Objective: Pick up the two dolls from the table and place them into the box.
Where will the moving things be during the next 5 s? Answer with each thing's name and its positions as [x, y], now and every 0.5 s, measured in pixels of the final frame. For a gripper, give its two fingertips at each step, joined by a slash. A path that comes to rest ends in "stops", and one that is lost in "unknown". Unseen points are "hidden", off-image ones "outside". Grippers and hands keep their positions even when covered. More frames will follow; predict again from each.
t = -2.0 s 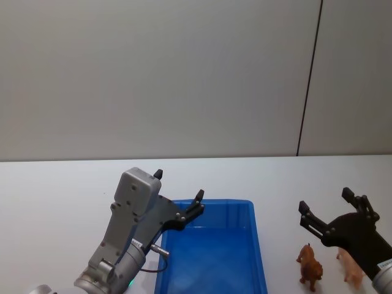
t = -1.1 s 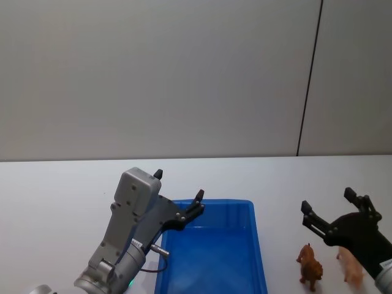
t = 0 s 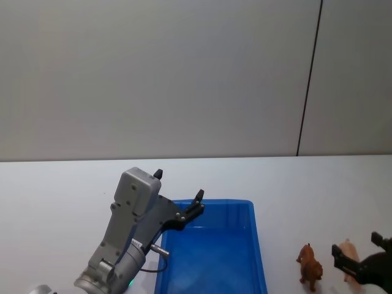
pink toy pig: [350, 263] [350, 263] [350, 261] [350, 258] [338, 229] [304, 198] [255, 213] [209, 267] stops
robot's right gripper: [334, 250]/[372, 237] [335, 267]/[372, 255] [337, 272]/[367, 263] [346, 269]/[360, 265] [337, 240]/[351, 235] [302, 207]/[314, 200] [249, 207]/[263, 197] [216, 225]/[242, 202] [243, 227]/[274, 205] [269, 244]/[301, 223] [284, 264]/[318, 245]

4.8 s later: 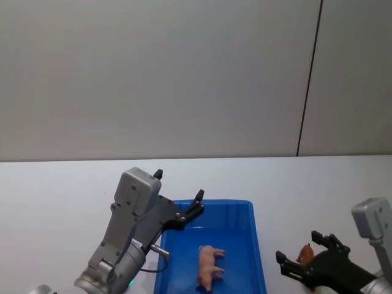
pink toy pig: [209, 267] [209, 267] [209, 267] [209, 267] [209, 267] [202, 254] stops
brown toy lion: [310, 267] [310, 267] [295, 246] [280, 225] [265, 204] [222, 267] [201, 284] [198, 285] stops
robot's left gripper: [159, 171]/[199, 190] [159, 171]/[199, 190] [159, 171]/[199, 190] [159, 171]/[199, 190] [159, 171]/[199, 190] [159, 171]/[199, 190] [159, 171]/[199, 190] [159, 171]/[199, 190] [144, 180]/[184, 199] [109, 221]/[151, 234] [100, 253]/[140, 265]
robot's right gripper: [279, 257]/[312, 237] [293, 272]/[324, 255] [306, 274]/[323, 265] [304, 246]/[316, 240] [268, 211]/[279, 203] [224, 220]/[243, 205] [234, 232]/[263, 209] [266, 236]/[296, 213] [280, 237]/[310, 214] [284, 237]/[314, 215] [285, 237]/[315, 215]

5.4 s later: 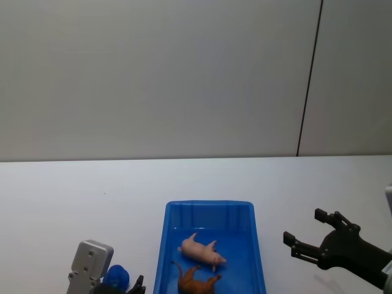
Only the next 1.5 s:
round blue toy: [116, 279] [119, 273] [129, 244] [159, 213]
robot's left gripper: [101, 266]/[139, 277] [106, 270]/[128, 277] [118, 236]/[135, 242] [158, 197]/[182, 208]

